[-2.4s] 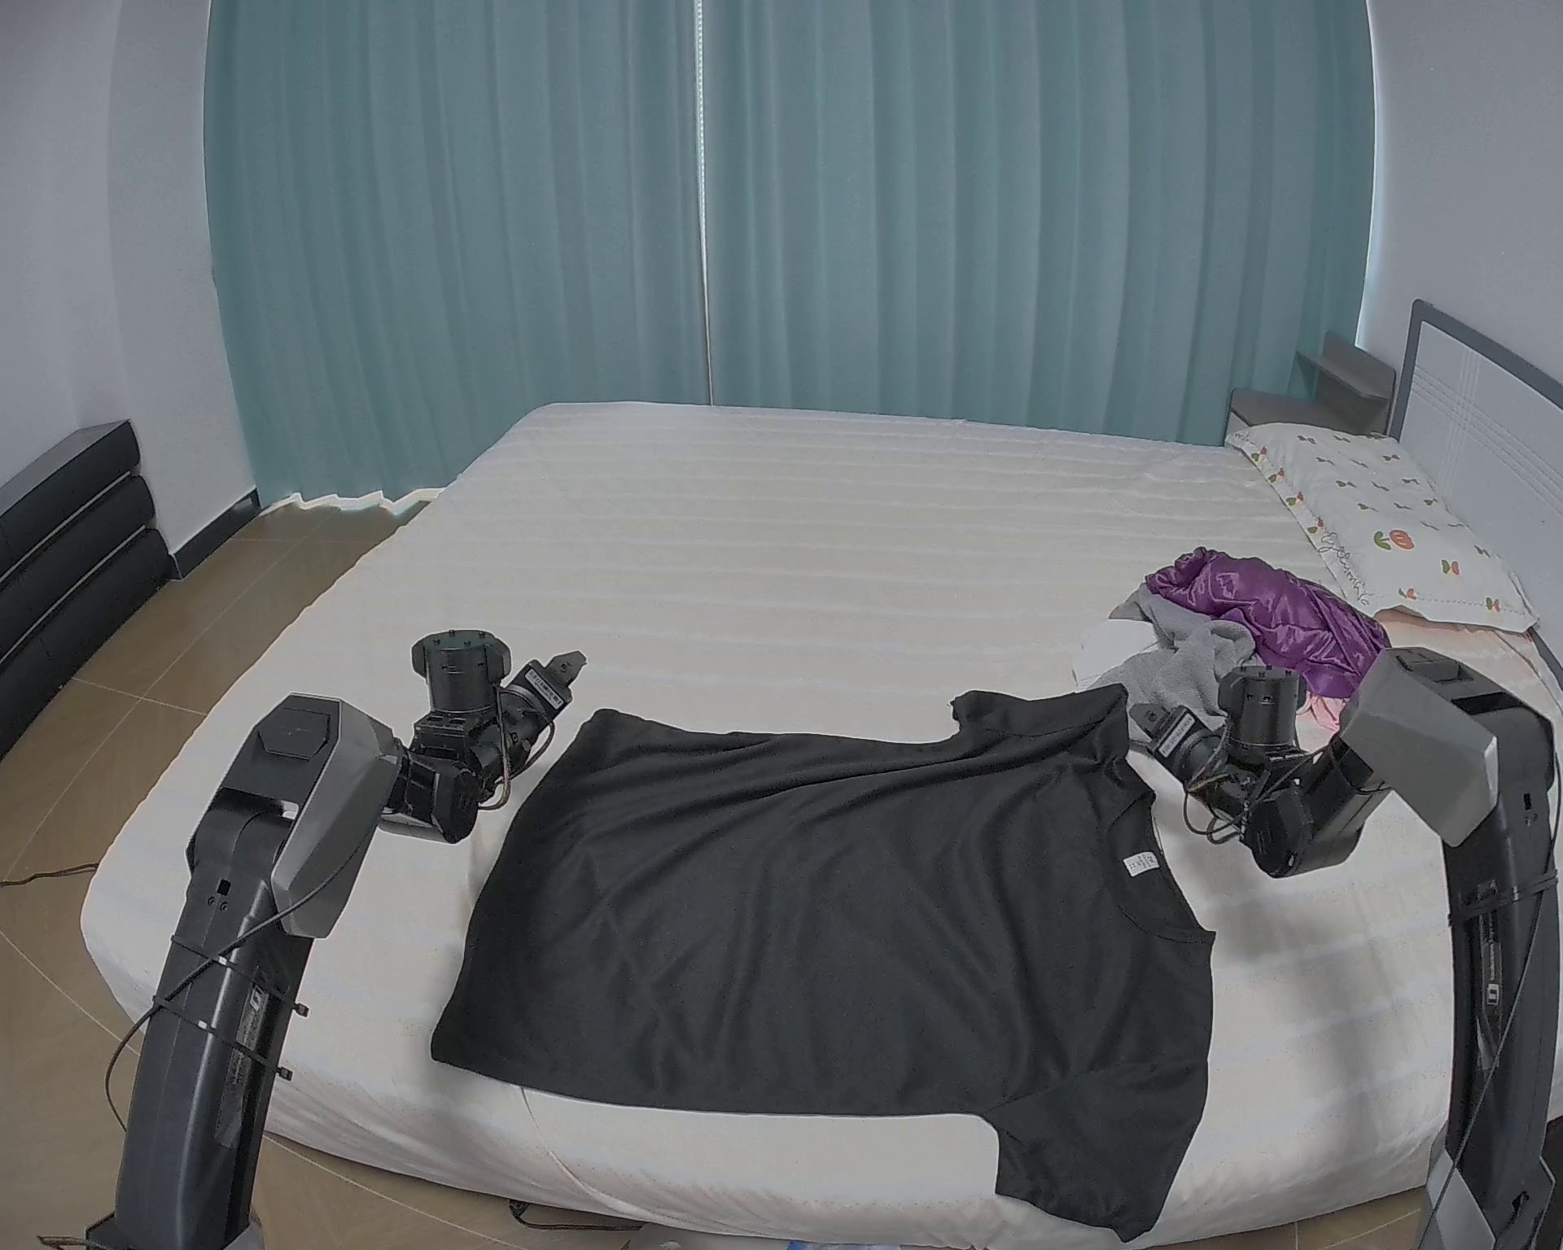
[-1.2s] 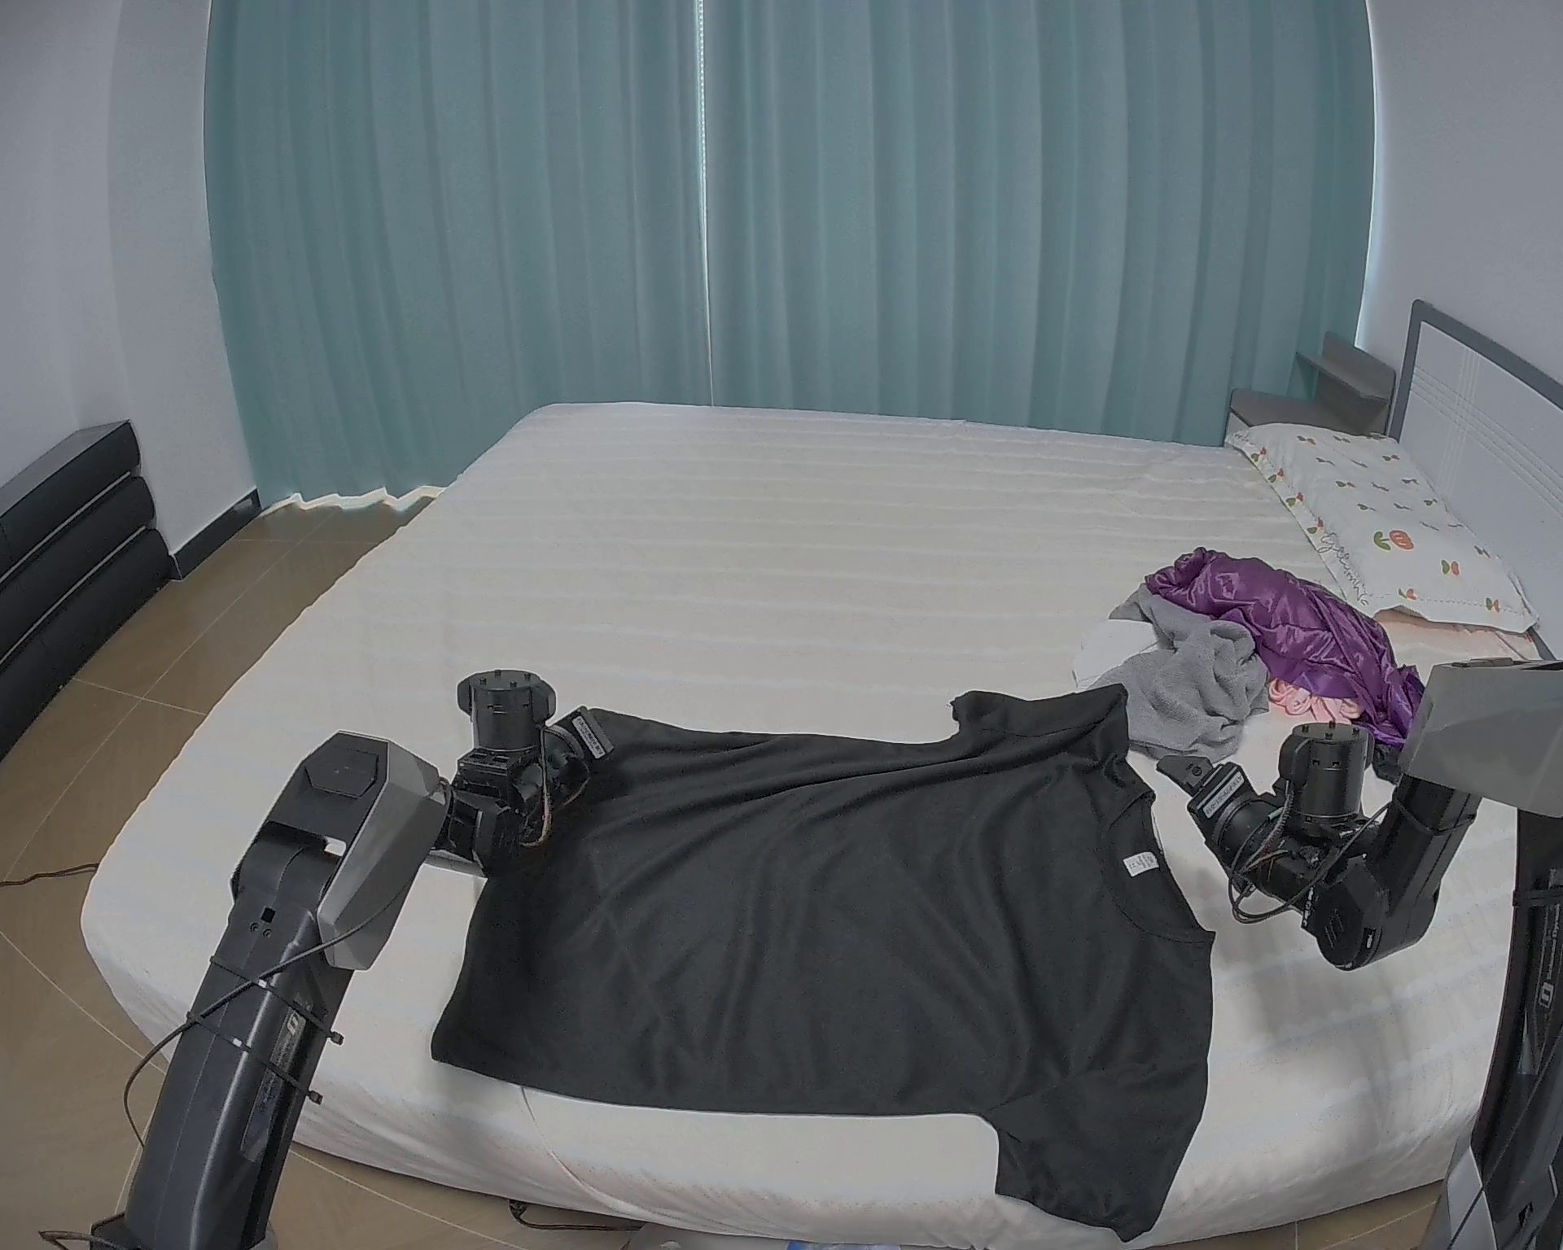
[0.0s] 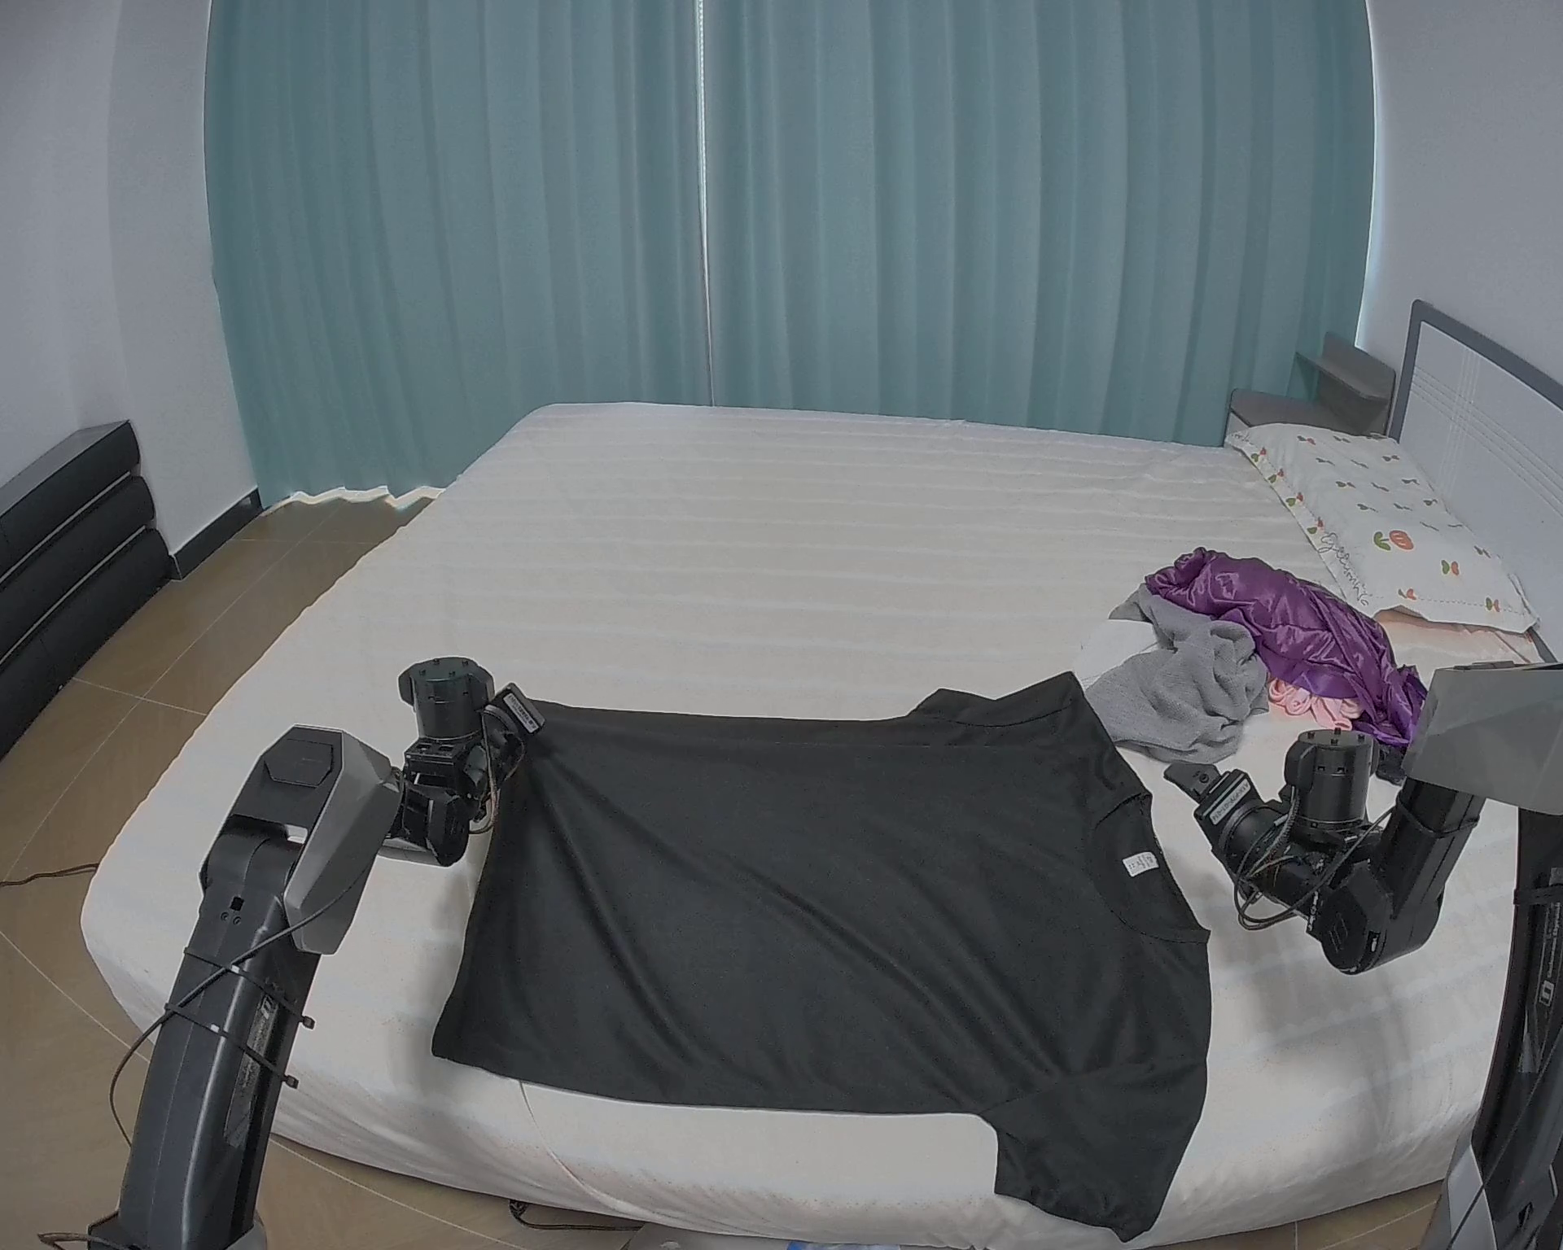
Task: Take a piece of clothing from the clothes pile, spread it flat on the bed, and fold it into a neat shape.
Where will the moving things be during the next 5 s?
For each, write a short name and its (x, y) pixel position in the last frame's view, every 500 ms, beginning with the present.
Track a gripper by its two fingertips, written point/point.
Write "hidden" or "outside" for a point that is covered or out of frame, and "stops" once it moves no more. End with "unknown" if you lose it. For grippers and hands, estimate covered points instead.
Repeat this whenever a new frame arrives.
black T-shirt: (845, 923) (845, 923) (845, 923) (845, 918) (845, 894) (836, 881) (813, 885) stops
robot's left gripper: (506, 703)/(510, 700) (485, 719)/(535, 682) (461, 744)/(524, 687) (457, 858)/(523, 790) (454, 959)/(522, 883) (465, 967)/(532, 889) (445, 1007)/(514, 934) (392, 1035)/(468, 977) (418, 1001)/(423, 996) (393, 1017)/(398, 1015) (381, 1022)/(441, 982)
robot's right gripper: (1172, 775)/(1217, 848) (1168, 787)/(1214, 860) (1167, 827)/(1216, 898) (1175, 880)/(1225, 951) (1173, 938)/(1221, 1005) (1164, 956)/(1214, 1021) (1162, 960)/(1213, 1025) (1162, 963)/(1213, 1028) (1161, 964)/(1212, 1028) (1153, 972)/(1206, 1034) (1138, 982)/(1194, 1041)

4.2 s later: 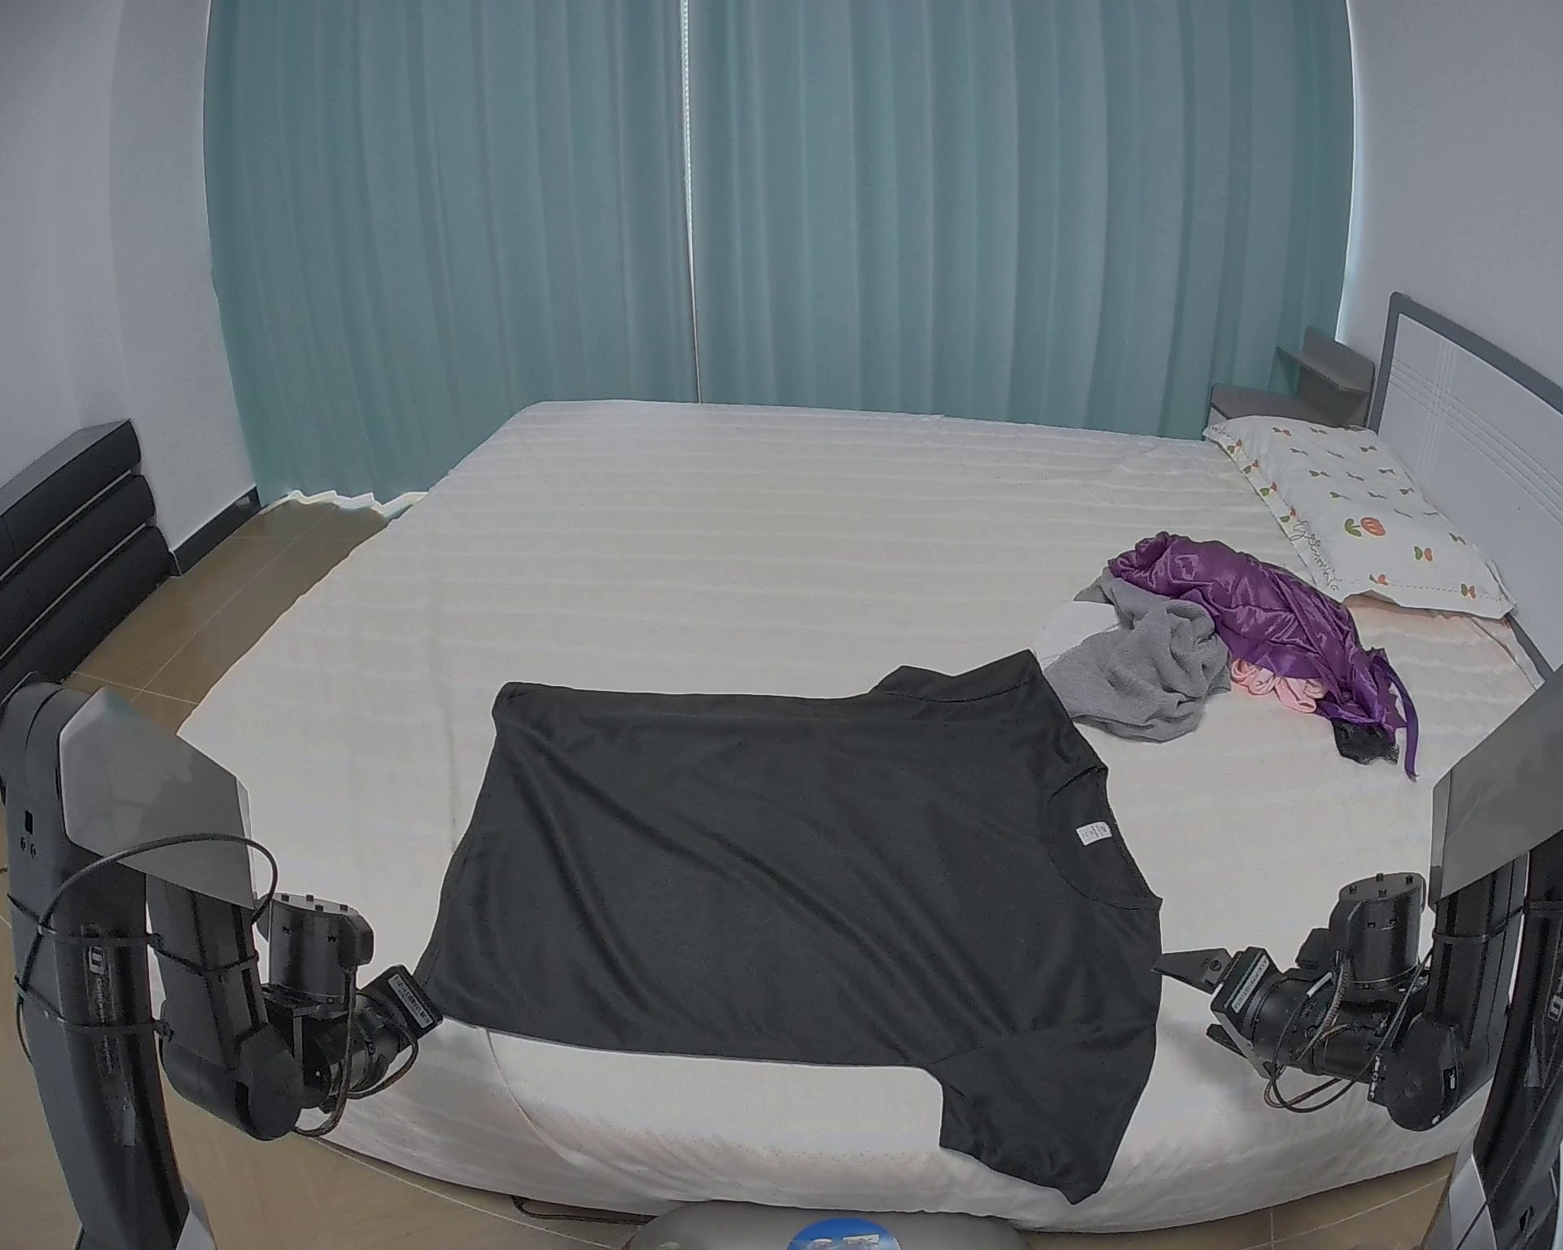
robot's left gripper: (408, 1008)/(412, 1005) (391, 1011)/(396, 1008) (378, 1019)/(455, 965) (412, 993)/(431, 979) (404, 1004)/(409, 1001) (382, 1002)/(387, 999) (373, 999)/(377, 996) (372, 1001)/(376, 998) (372, 1008)/(376, 1005) (364, 1019)/(368, 1017) (370, 1025)/(374, 1023)
robot's right gripper: (1161, 965)/(1213, 1028) (1142, 979)/(1197, 1039) (1137, 982)/(1194, 1041) (1137, 984)/(1194, 1043) (1136, 990)/(1193, 1049) (1117, 1010)/(1180, 1060) (1093, 1010)/(1162, 1051) (1155, 1038)/(1159, 1040) (1167, 1040)/(1171, 1042) (1183, 1067)/(1187, 1069) (1175, 1036)/(1179, 1037)

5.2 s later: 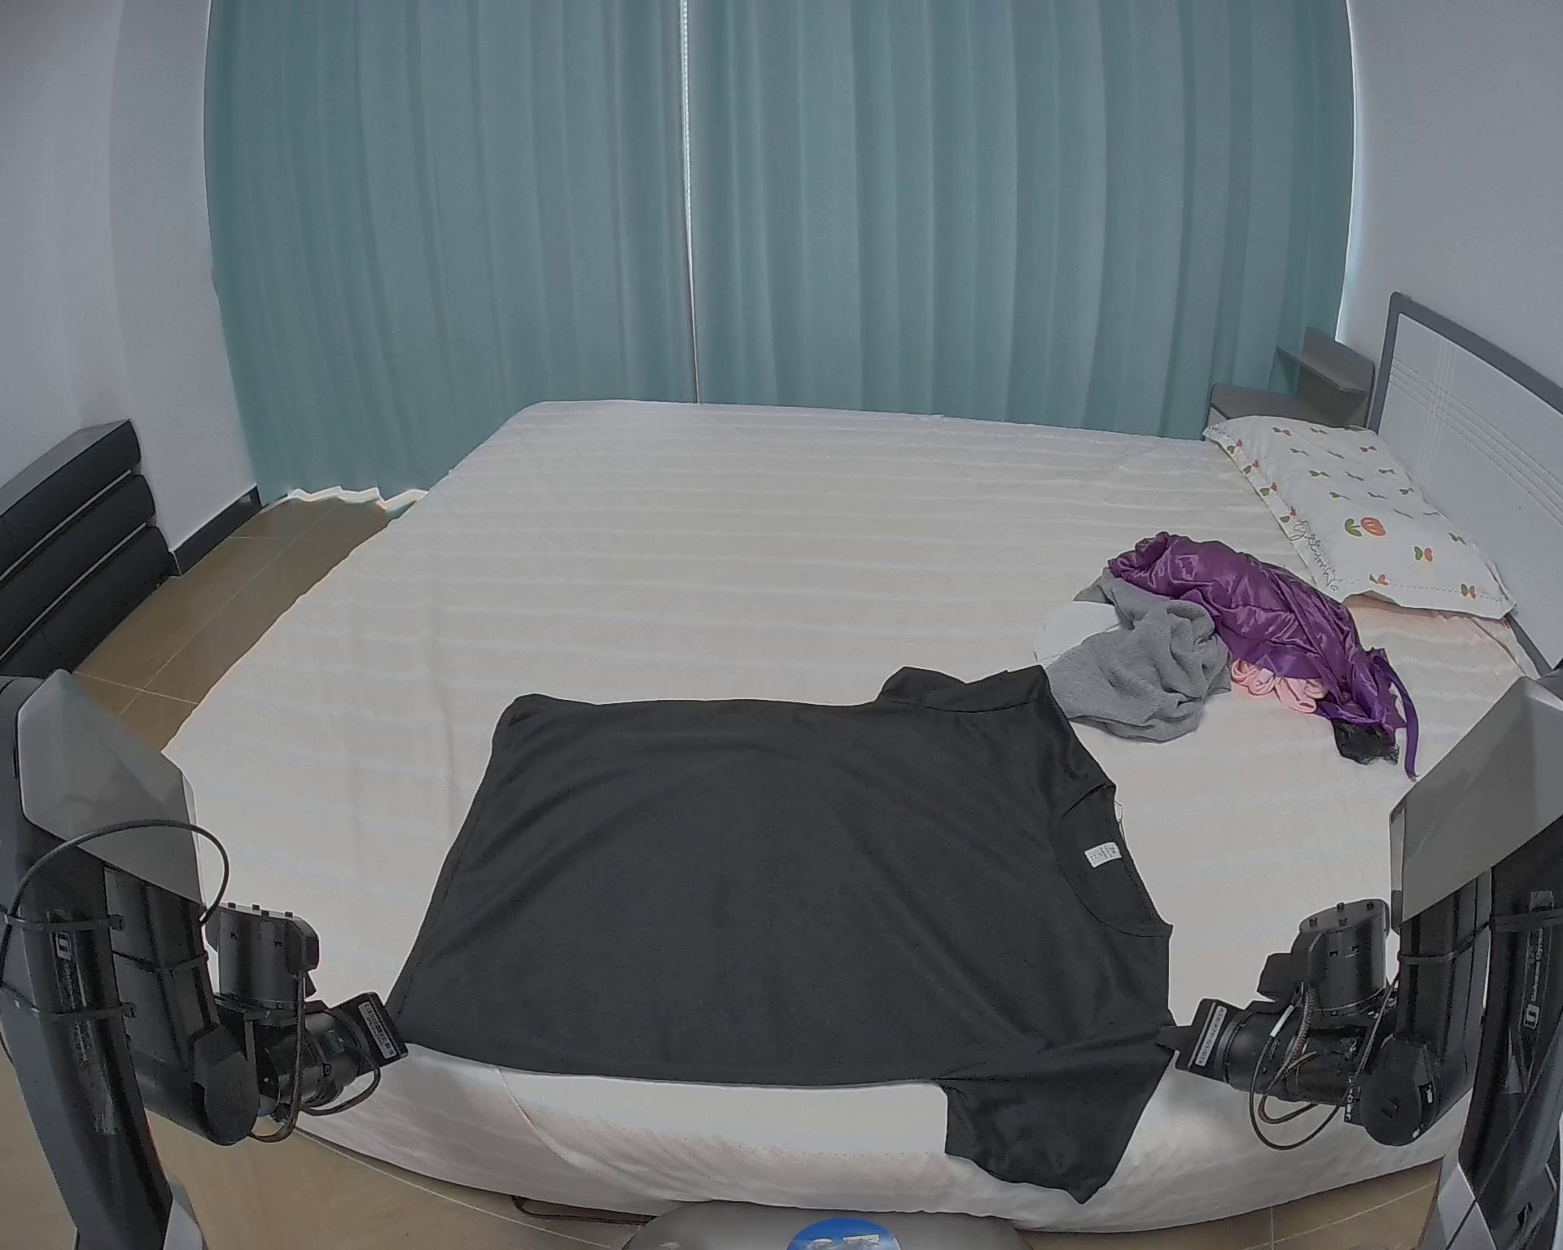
robot's left gripper: (377, 1031)/(382, 1028) (360, 1052)/(440, 1014) (376, 1038)/(462, 1021) (402, 1019)/(459, 1007) (410, 1020)/(414, 1019) (384, 1006)/(388, 1004) stops
robot's right gripper: (1165, 1035)/(1170, 1037) (1124, 1019)/(1193, 1058) (1130, 1001)/(1193, 1049) (1128, 997)/(1192, 1045) (1122, 1006)/(1188, 1051) (1114, 999)/(1170, 1037) (1150, 963)/(1154, 965) (1114, 926)/(1148, 953) (1105, 996)/(1176, 1017) (1079, 1031)/(1151, 1042) (1113, 1045)/(1117, 1045)

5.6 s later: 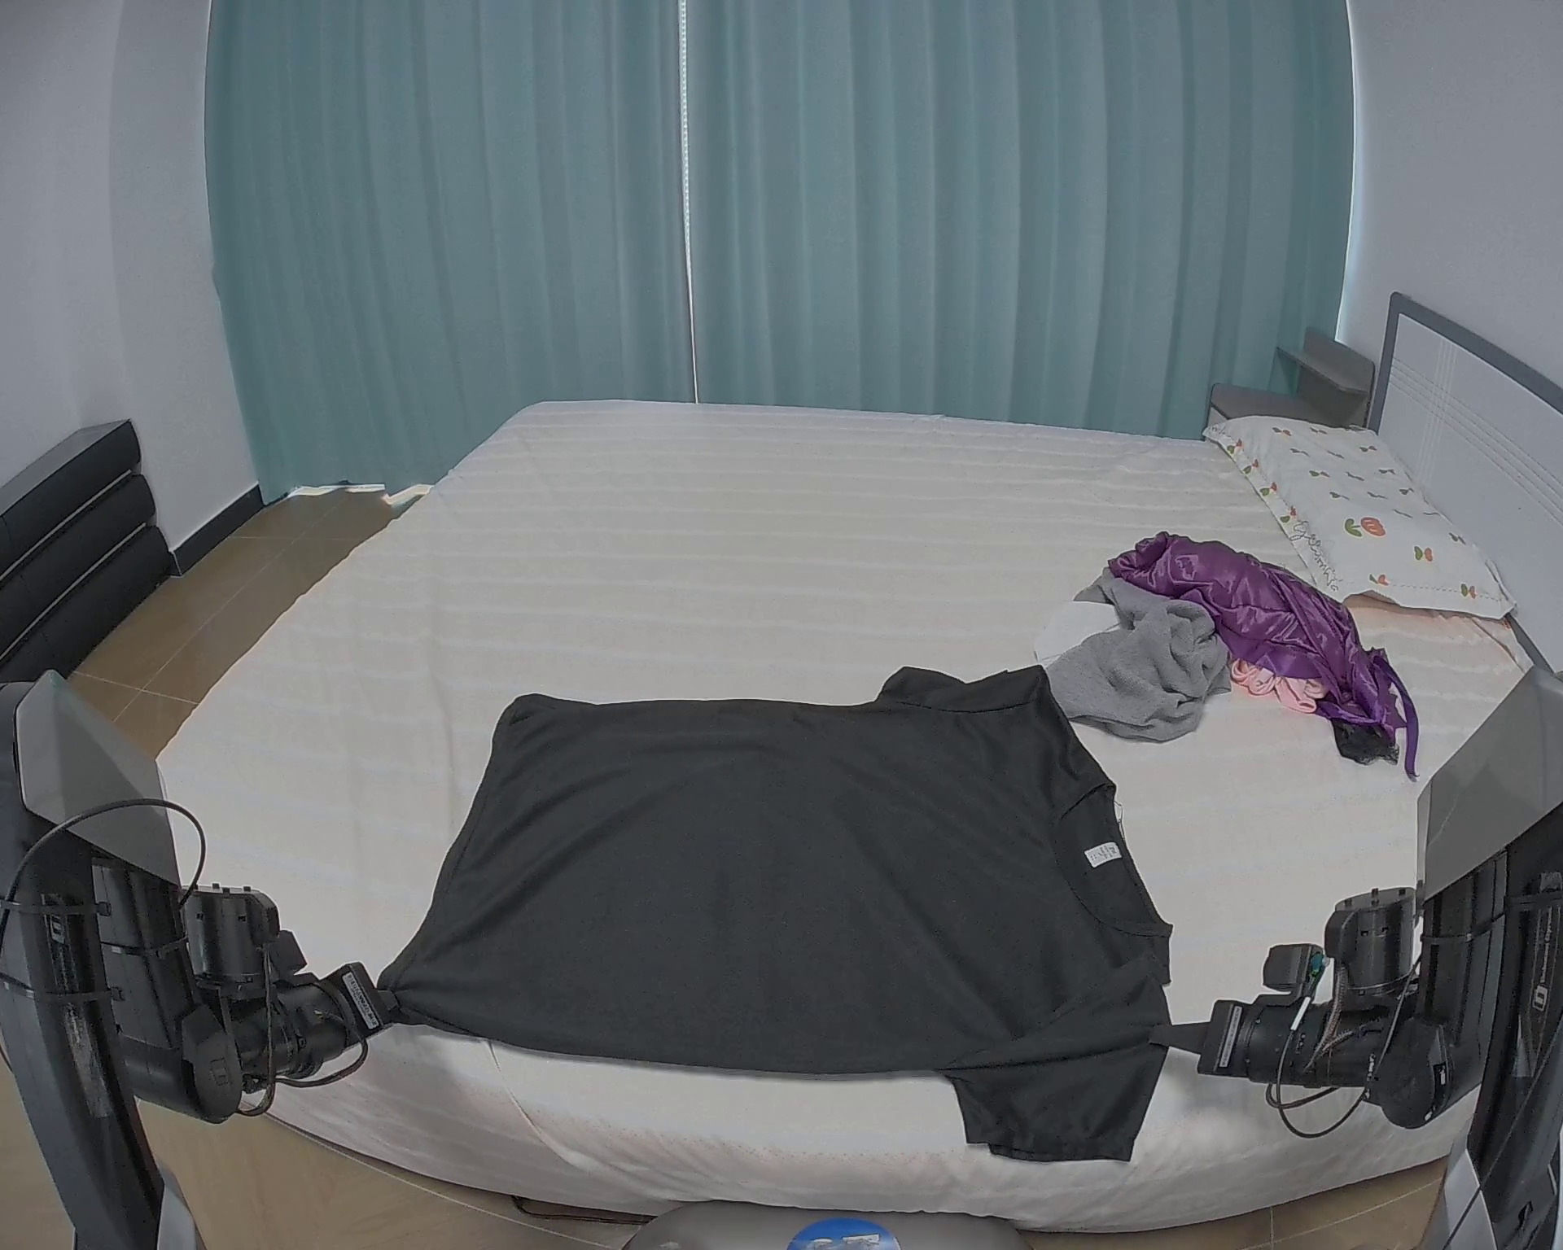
black T-shirt: (808, 899) (810, 905) (812, 920) (816, 947) (819, 970) (823, 989) (820, 976) (816, 946) (814, 923) stops
robot's left gripper: (387, 998)/(391, 996) (377, 995)/(381, 993) (365, 1025)/(370, 1024) (359, 1061)/(364, 1060) (355, 1104)/(360, 1104) (349, 1122)/(354, 1122) (343, 1061)/(348, 1060) (359, 962)/(364, 960) (375, 937)/(379, 936) (369, 953)/(374, 951) (359, 985)/(363, 984)
robot's right gripper: (1156, 1035)/(1159, 1036) (1178, 1070)/(1181, 1070) (1199, 1097)/(1203, 1097) (1215, 1124)/(1219, 1124) (1231, 1143)/(1235, 1142) (1245, 1162)/(1249, 1161) (1245, 1098)/(1249, 1097) (1227, 1016)/(1231, 1015) (1211, 973)/(1215, 974) (1219, 982)/(1223, 983) (1250, 1007)/(1254, 1007)

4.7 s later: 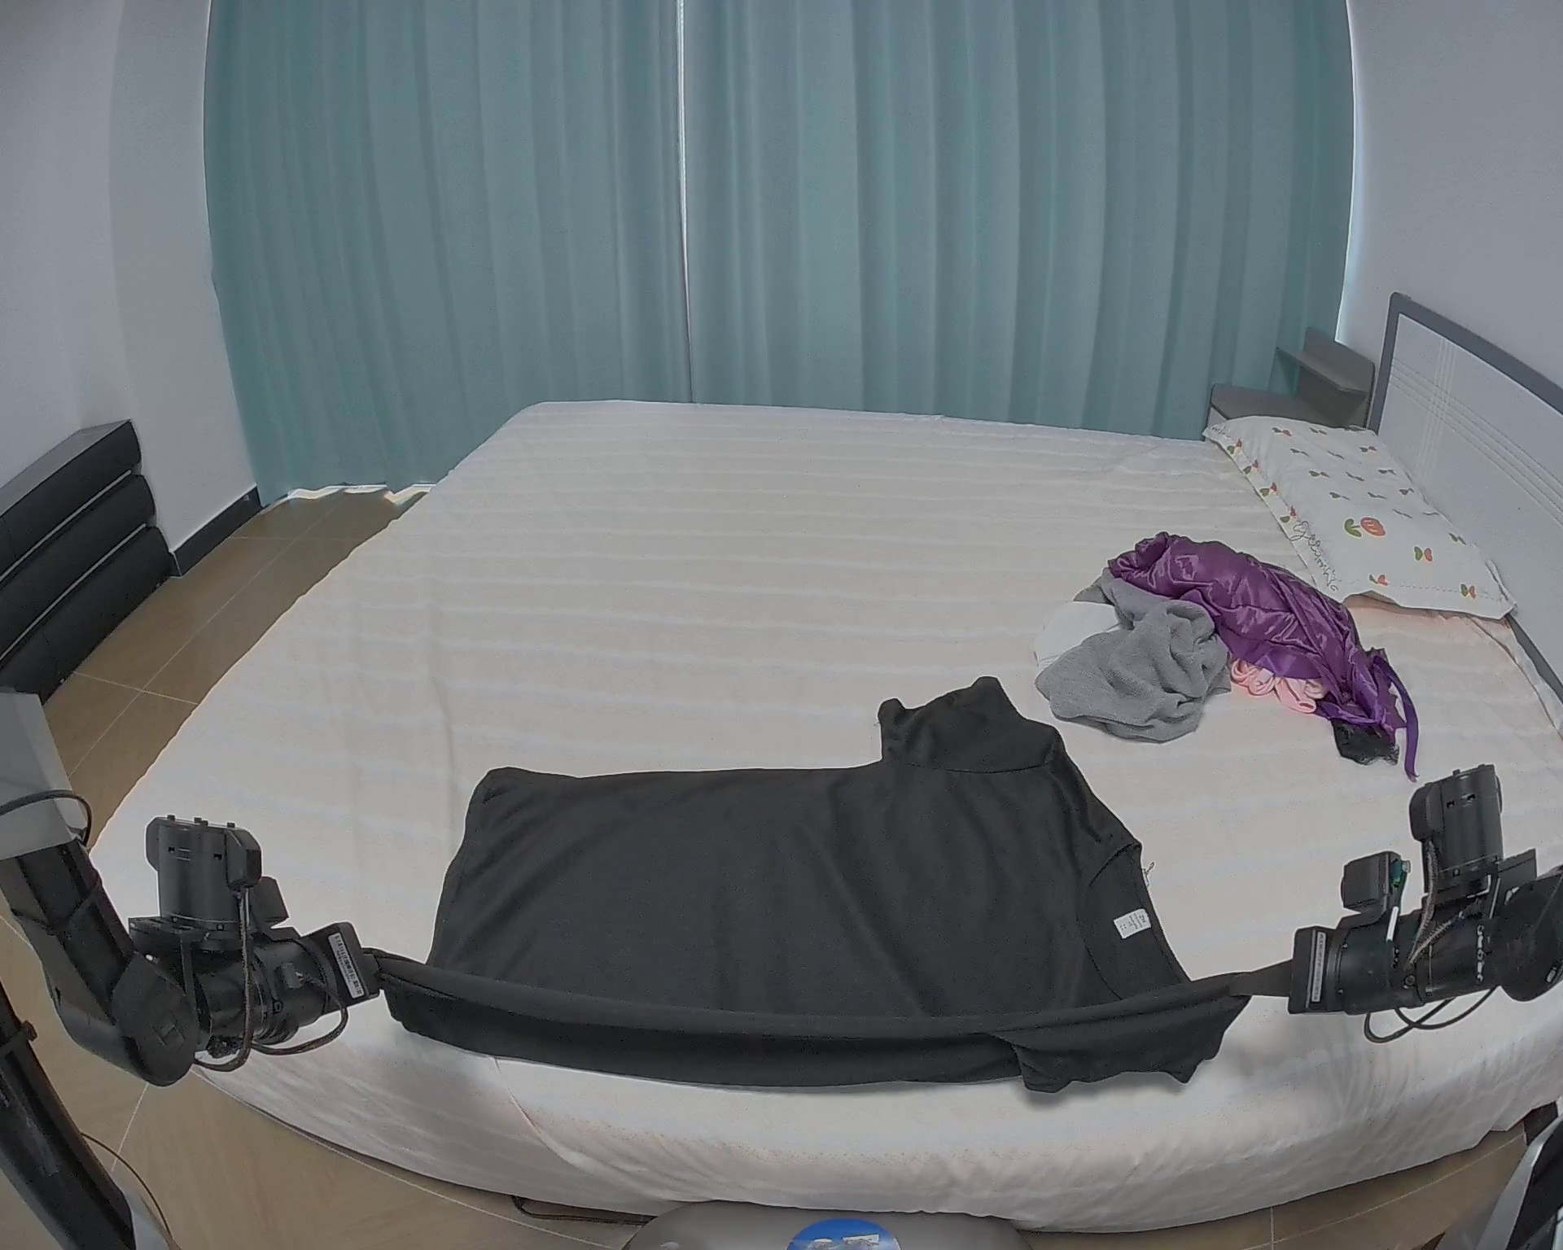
robot's left gripper: (365, 964)/(370, 962) (358, 983)/(363, 982) (369, 948)/(374, 946) (376, 930)/(381, 928) (393, 936)/(398, 933) (423, 934)/(428, 932) (403, 956)/(475, 913) (388, 967)/(459, 906) (421, 993)/(486, 922) stops
robot's right gripper: (1237, 987)/(1241, 987) (1250, 1006)/(1254, 1006) (1229, 957)/(1232, 957) (1204, 941)/(1208, 942) (1187, 925)/(1191, 926) (1158, 927)/(1162, 928) (1116, 925)/(1184, 951) (1098, 916)/(1161, 980) (1072, 937)/(1135, 1004) (1061, 960)/(1125, 1027) (1051, 976)/(1122, 1036)

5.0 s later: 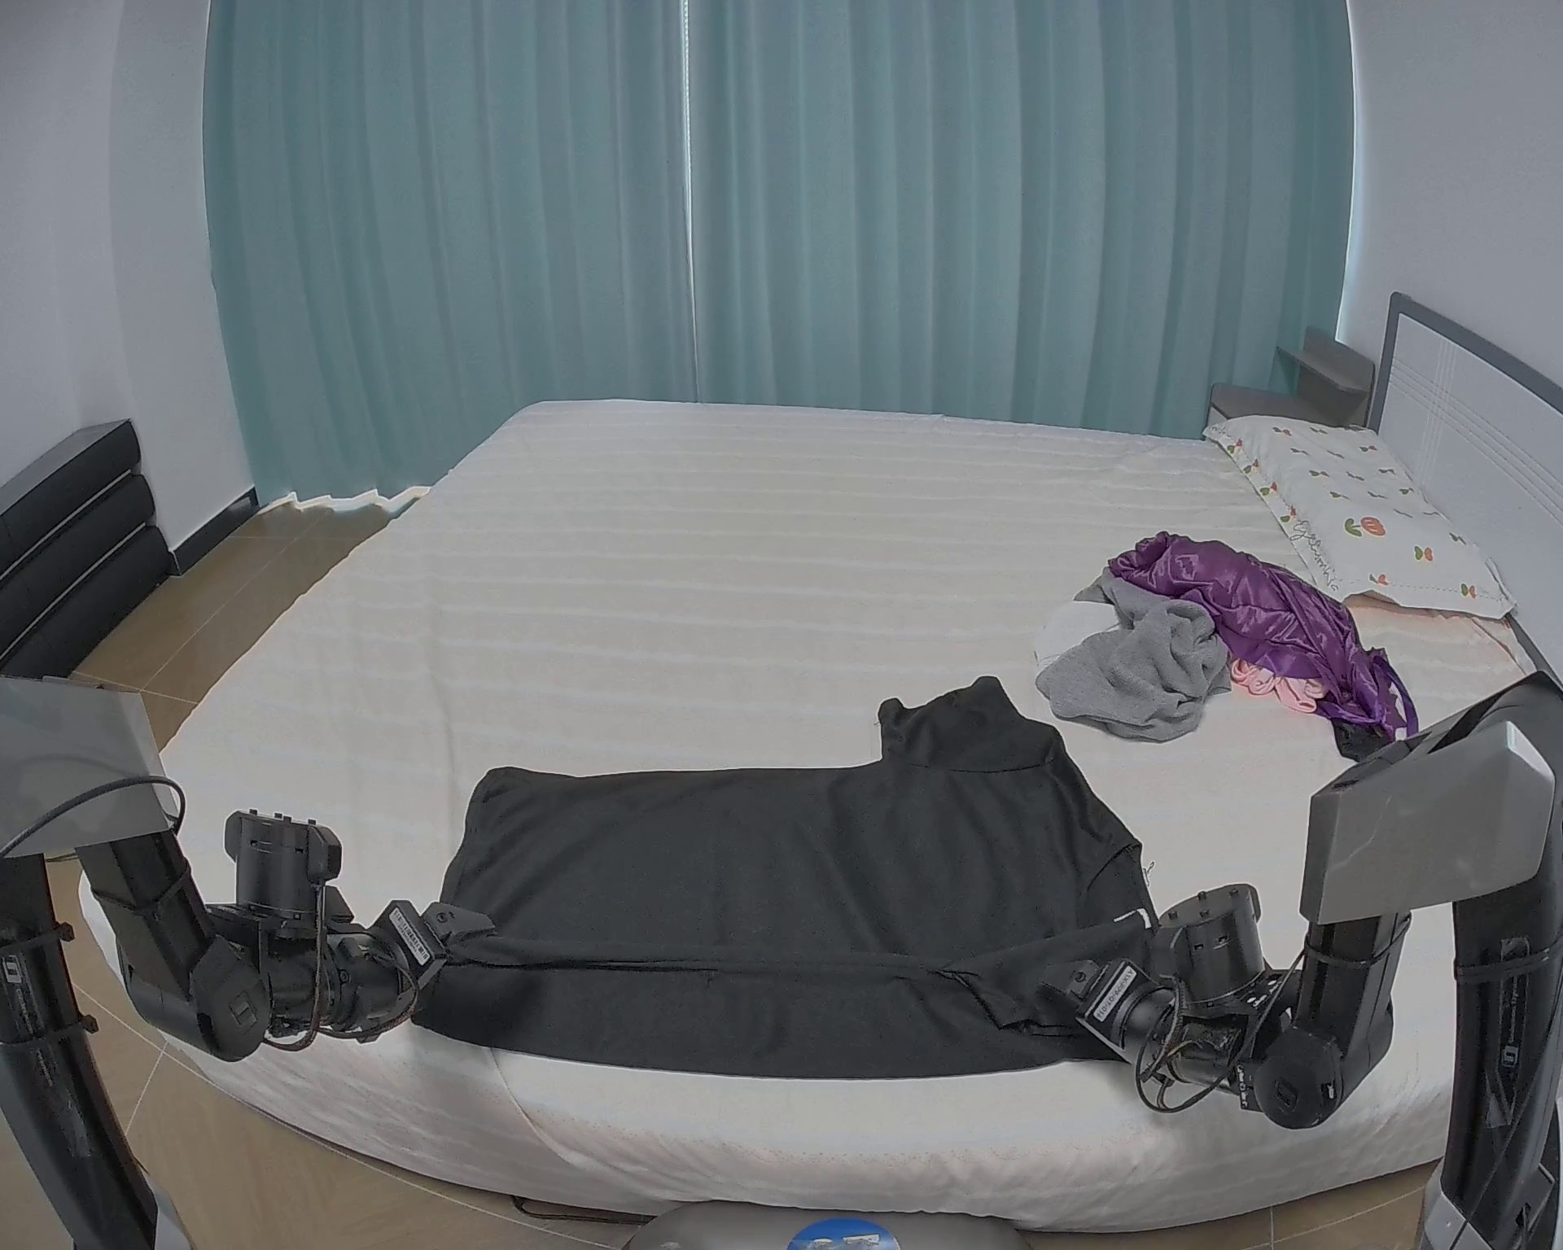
black T-shirt: (813, 918) (813, 918) (813, 918) (813, 918) (811, 929) (808, 946) stops
robot's left gripper: (424, 996)/(488, 925) (424, 997)/(488, 926) (424, 999)/(489, 929) (424, 997)/(488, 927) (419, 987)/(484, 917) (441, 991)/(516, 928) (446, 950)/(523, 888) (422, 918)/(482, 841) (407, 942)/(476, 880) (409, 951)/(481, 895) (442, 936)/(446, 932)
robot's right gripper: (1051, 976)/(1122, 1036) (1094, 998)/(1098, 1001) (1108, 978)/(1112, 982) (1086, 976)/(1159, 1035) (1094, 960)/(1162, 1022) stops

